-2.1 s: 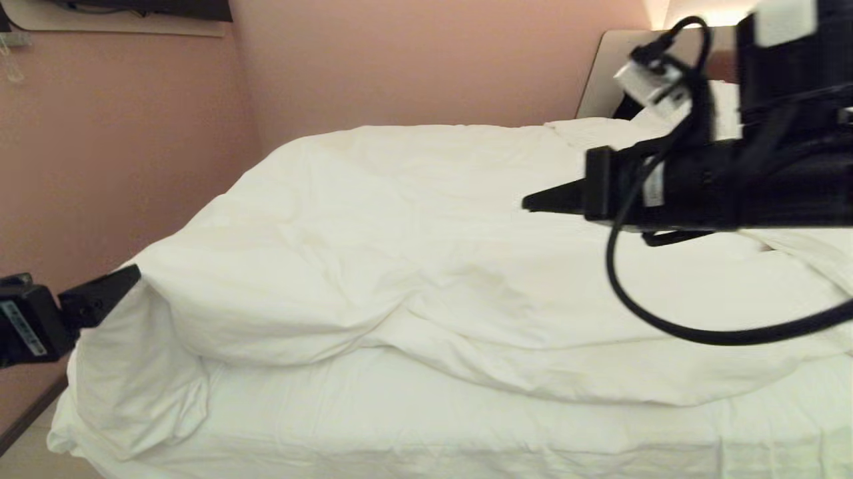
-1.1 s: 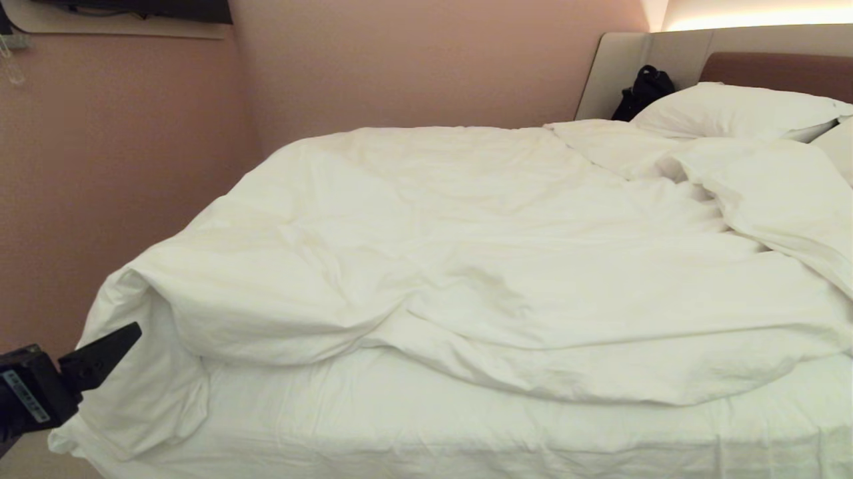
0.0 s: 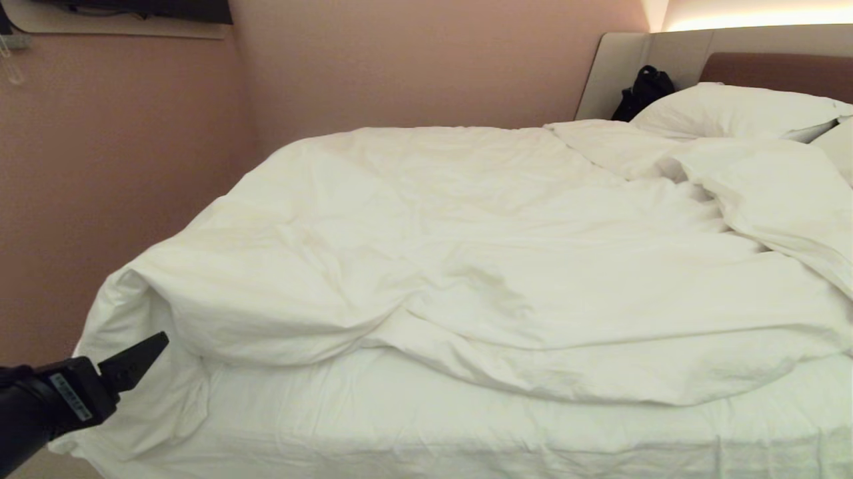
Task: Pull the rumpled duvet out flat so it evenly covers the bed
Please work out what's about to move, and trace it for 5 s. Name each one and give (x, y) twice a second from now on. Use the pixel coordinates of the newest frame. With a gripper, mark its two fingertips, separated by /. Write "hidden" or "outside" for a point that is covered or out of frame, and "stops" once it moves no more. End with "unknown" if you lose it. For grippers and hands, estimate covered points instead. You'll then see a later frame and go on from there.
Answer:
white duvet: (473, 263) (473, 263) (473, 263) (473, 263) (472, 262) (471, 256) (469, 247) (458, 236) (460, 249) (462, 259) (460, 261)
robot's left gripper: (62, 363)/(156, 333) (101, 372)/(188, 342) (147, 383)/(226, 357) (147, 395)/(229, 369) (123, 391)/(211, 369) (124, 308)/(200, 284) (58, 269)/(138, 240) outside/(85, 190) (39, 307)/(121, 275) (67, 370)/(144, 333) (78, 379)/(153, 340)

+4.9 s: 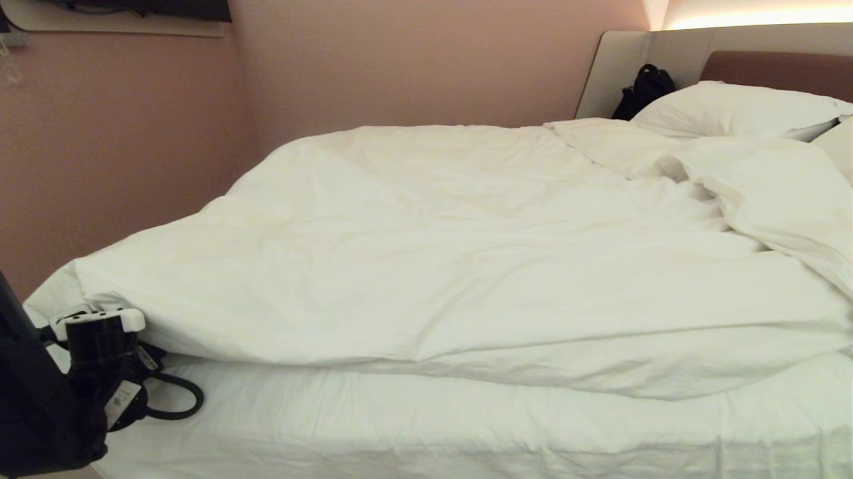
white duvet: (460, 261) (461, 260) (461, 259) (459, 258) (456, 255) (453, 253) (437, 257) (427, 269) (423, 278) (417, 284) (410, 289)
robot's left gripper: (65, 386)/(144, 346) (104, 359)/(171, 323) (127, 351)/(171, 325) (142, 335)/(144, 334) (128, 328)/(130, 326) (34, 265)/(37, 264) outside outside outside stops

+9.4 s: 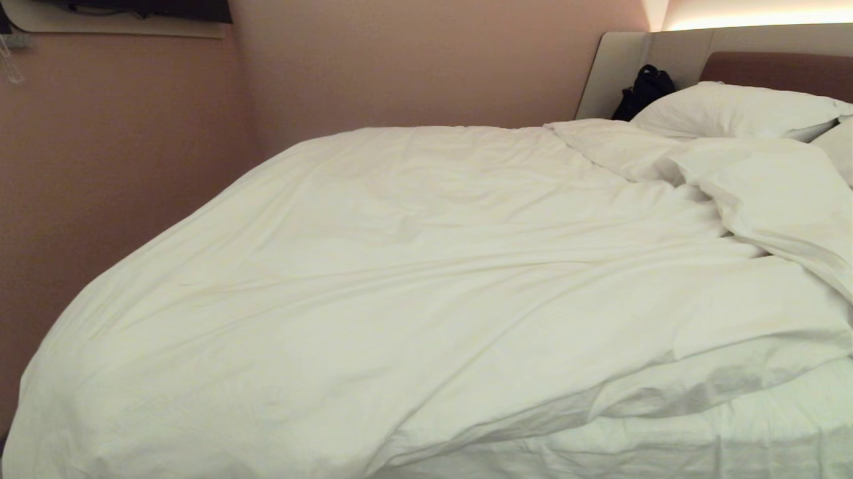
white duvet: (414, 303) (414, 303) (414, 303) (414, 303) (414, 303) (414, 303) (414, 303) (415, 303) (415, 298) (416, 293) (421, 280)

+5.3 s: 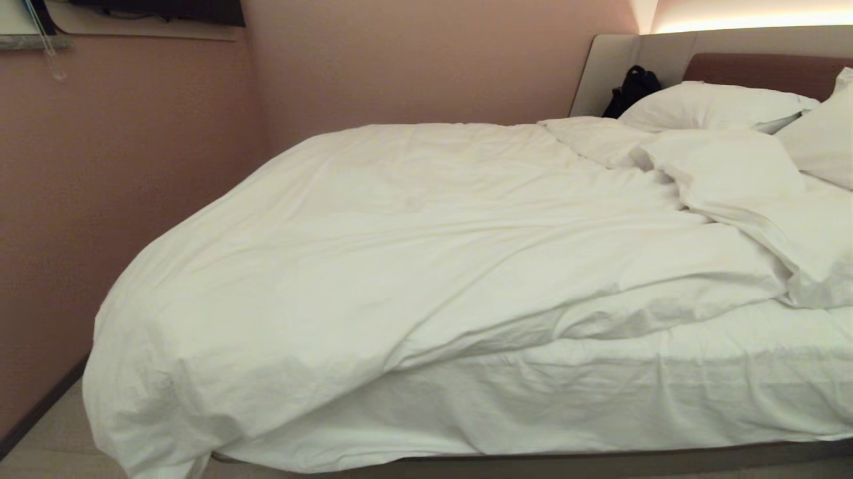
white duvet: (429, 262) (430, 258) (432, 255) (404, 251) (378, 248) (357, 246) (336, 244) (328, 243) stops

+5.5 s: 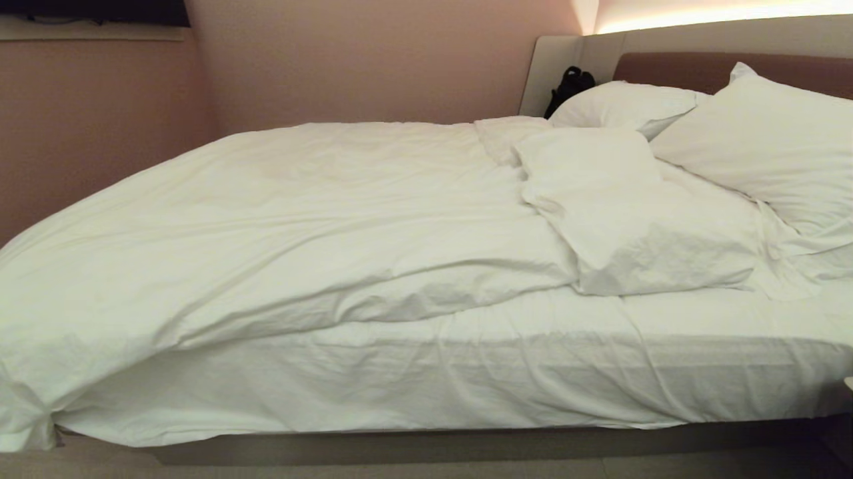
robot's right gripper: outside outside outside outside outside (724, 232)/(724, 232) (684, 202)/(684, 202) (680, 205)/(681, 205) stops

